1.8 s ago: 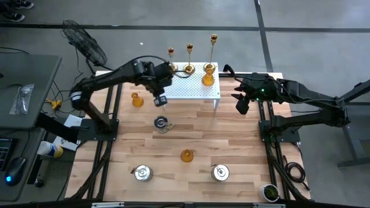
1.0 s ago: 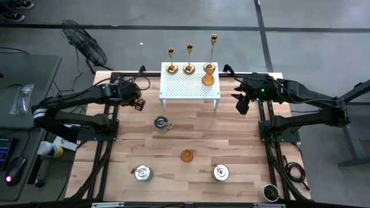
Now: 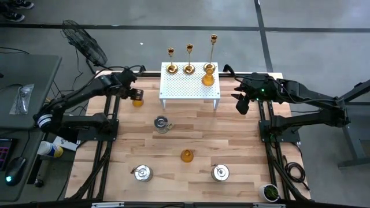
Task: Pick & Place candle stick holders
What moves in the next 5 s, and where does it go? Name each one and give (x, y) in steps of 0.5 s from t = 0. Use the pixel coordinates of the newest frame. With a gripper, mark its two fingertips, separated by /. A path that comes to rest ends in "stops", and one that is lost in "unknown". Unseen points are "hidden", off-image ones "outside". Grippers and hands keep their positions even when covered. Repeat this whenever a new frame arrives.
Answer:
robot's left gripper: (129, 93)/(136, 95) (128, 97)/(134, 99) (129, 101)/(135, 103) (129, 104)/(136, 107) (132, 103)/(138, 105) (130, 101)/(136, 102) (128, 102)/(137, 105) (131, 102)/(140, 105) (132, 101)/(141, 104) (134, 98)/(143, 102) (135, 97)/(144, 100)

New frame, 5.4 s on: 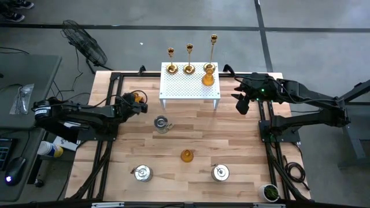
amber glass candle holder: (137, 100) (137, 100) (137, 100) (139, 95) (141, 86) (144, 78) (157, 78) (169, 79) (181, 79) (189, 80) (189, 79)
robot's left gripper: (133, 95)/(143, 97) (134, 94)/(142, 96) (136, 94)/(140, 95) (138, 91)/(143, 92) (135, 79)/(140, 81) (139, 71)/(145, 72) (155, 70)/(159, 71) (167, 72)/(172, 74) (179, 75)/(183, 77) (187, 74)/(191, 76) (188, 74)/(193, 77)

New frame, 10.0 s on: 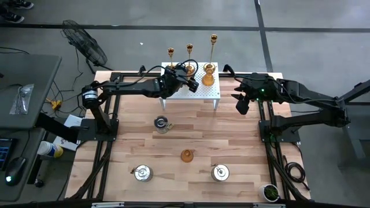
robot's left gripper: (184, 68)/(194, 74) (186, 67)/(196, 73) (189, 57)/(199, 64) (184, 72)/(190, 80) (181, 88)/(183, 92) (170, 114)/(172, 117) (170, 145)/(171, 147) (169, 146)/(169, 155) (173, 150)/(173, 160) (182, 145)/(183, 155) (188, 149)/(188, 159)
robot's right gripper: (231, 95)/(234, 90) (231, 95)/(234, 90) (232, 95)/(234, 90) (233, 96)/(235, 91) (233, 98)/(235, 93) (232, 101)/(234, 96) (232, 103)/(234, 98) stops

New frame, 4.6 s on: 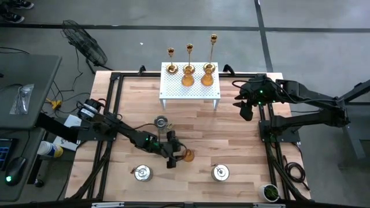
amber glass candle holder: (188, 155) (190, 155) (190, 155) (190, 155) (190, 155) (190, 155) (190, 155) (186, 141) (178, 113) (172, 91) (170, 80)
robot's left gripper: (184, 146)/(184, 157) (189, 149)/(188, 160) (194, 148)/(194, 159) (194, 148)/(194, 159) (195, 149)/(194, 160) (197, 149)/(197, 159) (196, 152)/(196, 157) (194, 140)/(195, 145) (177, 104)/(181, 108) (172, 77)/(176, 80) (169, 68)/(173, 70)

